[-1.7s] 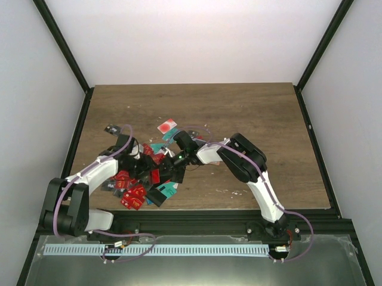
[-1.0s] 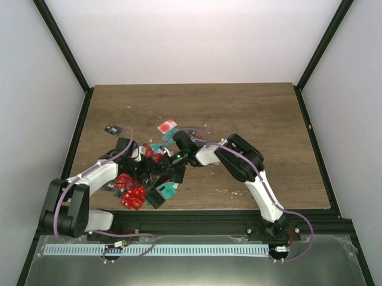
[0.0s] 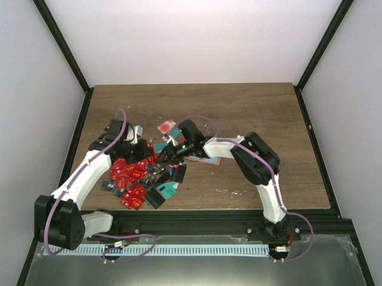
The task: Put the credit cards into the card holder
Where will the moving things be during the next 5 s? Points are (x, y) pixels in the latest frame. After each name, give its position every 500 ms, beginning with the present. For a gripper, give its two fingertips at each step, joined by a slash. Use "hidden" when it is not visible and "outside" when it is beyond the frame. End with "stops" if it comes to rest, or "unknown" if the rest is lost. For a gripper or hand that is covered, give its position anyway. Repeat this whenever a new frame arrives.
red credit card: (149, 151) (162, 133) (170, 124) (172, 122) (177, 120) (178, 122) (188, 131) (201, 138) (202, 144) stops
robot's left gripper: (153, 153)/(153, 153) (169, 129)/(169, 129) (175, 124)/(175, 124) (174, 123)/(178, 119) (174, 122)/(175, 121) (174, 122)/(174, 122) (192, 136)/(192, 136) (201, 140)/(201, 140) (202, 144)/(202, 144) (199, 147)/(199, 147) (200, 148)/(200, 148)
robot's right gripper: (156, 162)/(158, 163) (175, 146)/(176, 149) (173, 137)/(173, 138) (174, 134)/(174, 134) (178, 133)/(178, 133) (184, 131)/(185, 132) (212, 150)/(217, 153) (216, 155)/(221, 158) (214, 158)/(218, 160) stops

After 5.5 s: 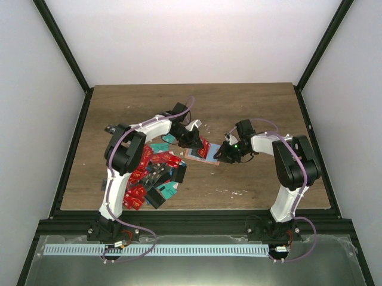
red credit card: (203, 147) (205, 148) (208, 150) stops
robot's left gripper: (203, 147)/(203, 147) (204, 148)/(204, 148) (206, 150)/(206, 150) (207, 151)/(207, 151) (208, 151)/(208, 151) (208, 153)/(212, 151) (208, 154)/(213, 152) (203, 155)/(215, 153) (193, 145)/(209, 141) (178, 146)/(192, 142) (183, 149)/(195, 144)
robot's right gripper: (215, 157)/(218, 159) (215, 157)/(218, 159) (215, 157)/(218, 159) (222, 159)/(224, 160) (220, 159)/(221, 159) (220, 159)/(220, 159) (219, 158)/(219, 158) (219, 158)/(219, 158) (221, 155)/(224, 157) (216, 149)/(220, 150) (214, 156)/(218, 158)

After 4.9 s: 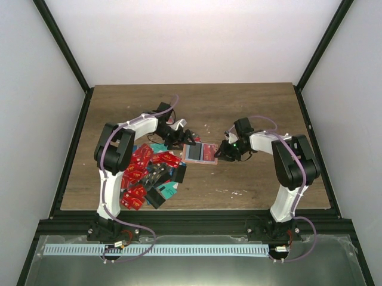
pink card holder: (201, 153) (199, 153) (201, 152) (206, 152) stops
robot's left gripper: (183, 149)/(195, 144) (184, 149)/(195, 144) (190, 147)/(200, 142) (199, 145)/(209, 141) (205, 150)/(210, 147) (203, 151)/(207, 150) (203, 152)/(207, 152) (203, 153)/(206, 153) stops
robot's right gripper: (215, 156)/(218, 158) (214, 156)/(216, 157) (214, 155)/(216, 156) (214, 155)/(216, 156) (214, 155)/(217, 156) (217, 153)/(221, 154) (217, 147)/(221, 149) (219, 138)/(224, 140) (219, 143)/(224, 145) (214, 145)/(220, 146) (223, 146)/(229, 146)

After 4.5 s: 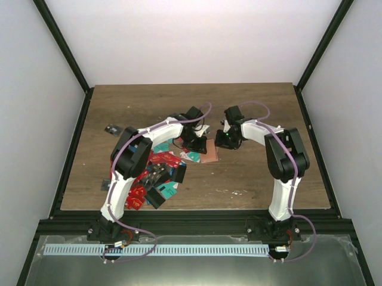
robot's left gripper: (202, 153)/(205, 154) (201, 153)/(204, 154) (200, 153)/(203, 154) (198, 154)/(203, 154) (195, 151)/(202, 152) (196, 148)/(203, 149) (197, 148)/(206, 149) stops
robot's right gripper: (214, 145)/(220, 146) (224, 146)/(230, 146) (221, 142)/(227, 144) (218, 139)/(224, 141) (218, 141)/(222, 143) (217, 142)/(222, 144) (215, 141)/(221, 143) (218, 144)/(222, 144) (220, 144)/(220, 144) (213, 145)/(213, 145) (210, 147)/(210, 147)

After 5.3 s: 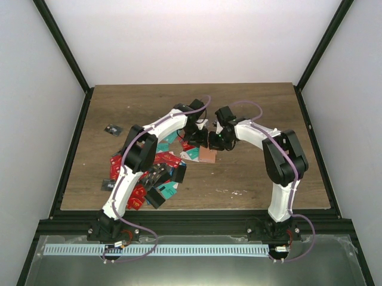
robot's left gripper: (199, 147)/(206, 147) (200, 147)/(206, 147) (195, 143)/(204, 142) (193, 151)/(201, 150) (196, 153)/(203, 152) (197, 153)/(203, 153) (196, 153)/(203, 152) (196, 146)/(203, 146) (201, 143)/(208, 143) (204, 144)/(210, 143) (205, 147)/(210, 146)
robot's right gripper: (210, 148)/(210, 148) (210, 148)/(210, 148) (209, 148)/(209, 148) (208, 147)/(208, 147) (208, 146)/(209, 146) (206, 143)/(210, 144) (207, 143)/(209, 143) (208, 138)/(210, 139) (208, 136)/(210, 136) (209, 142)/(210, 143) (209, 142)/(210, 143)

